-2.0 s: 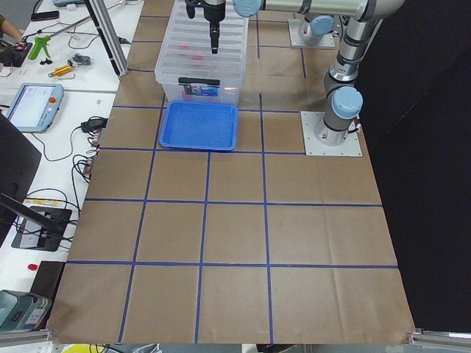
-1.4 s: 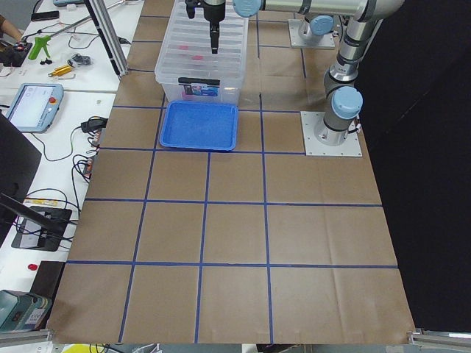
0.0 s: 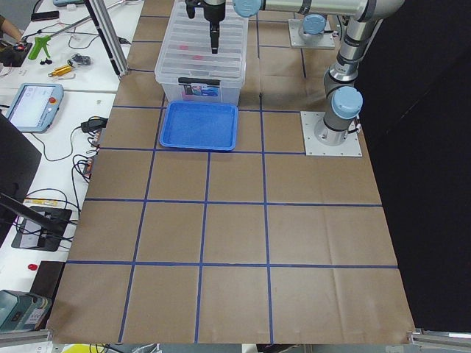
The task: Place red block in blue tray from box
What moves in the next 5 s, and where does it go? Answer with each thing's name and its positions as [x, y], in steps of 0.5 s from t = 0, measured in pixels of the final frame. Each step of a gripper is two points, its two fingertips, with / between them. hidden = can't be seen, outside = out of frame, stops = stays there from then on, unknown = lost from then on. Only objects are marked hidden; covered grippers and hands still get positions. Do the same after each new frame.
clear ribbed plastic lid: [204, 37] [205, 33] [206, 29] [207, 24] [208, 19] [209, 13] stops
robot's left gripper: [215, 53]/[215, 39] [215, 53]/[215, 39] [214, 54]/[215, 40] [208, 56]/[219, 43] [202, 60]/[221, 53] [195, 62]/[215, 60] [197, 69]/[215, 67] [199, 81]/[217, 80] [202, 87]/[219, 85] [206, 90]/[219, 88] [208, 88]/[215, 87]
robot's right gripper: [225, 2]/outside [226, 4]/outside outside outside outside outside outside outside outside outside outside

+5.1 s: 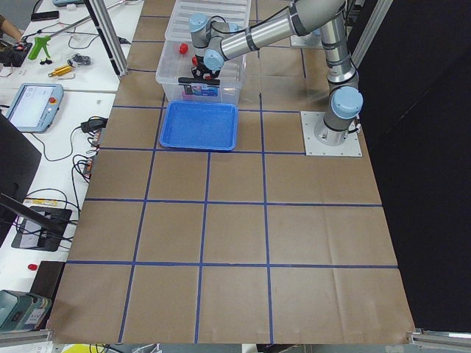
red block: [207, 77] [204, 88] [201, 98] [198, 108] [199, 115] [201, 122] [202, 128] stops
clear ribbed plastic lid: [210, 11] [210, 11] [210, 11] [210, 11] [210, 11] [210, 11] [210, 11] [209, 12] [208, 16] [207, 20] [206, 25]
robot's left gripper: [207, 85]/[214, 84] [205, 66]/[213, 66] [198, 78]/[206, 77] [196, 107]/[204, 107] [198, 125]/[205, 126] [197, 128]/[208, 128] [193, 110]/[213, 109] [203, 83]/[224, 80] [210, 71]/[228, 61] [218, 62]/[224, 47] [223, 51]/[222, 36]

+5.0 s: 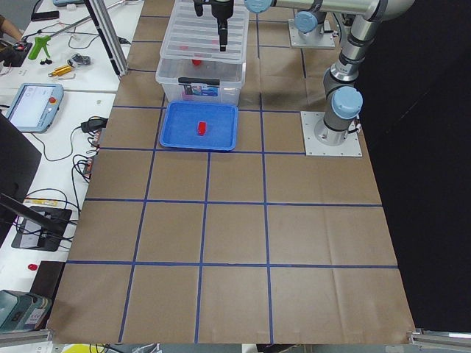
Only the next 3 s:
clear ribbed plastic lid: [206, 24] [206, 29] [205, 33] stops

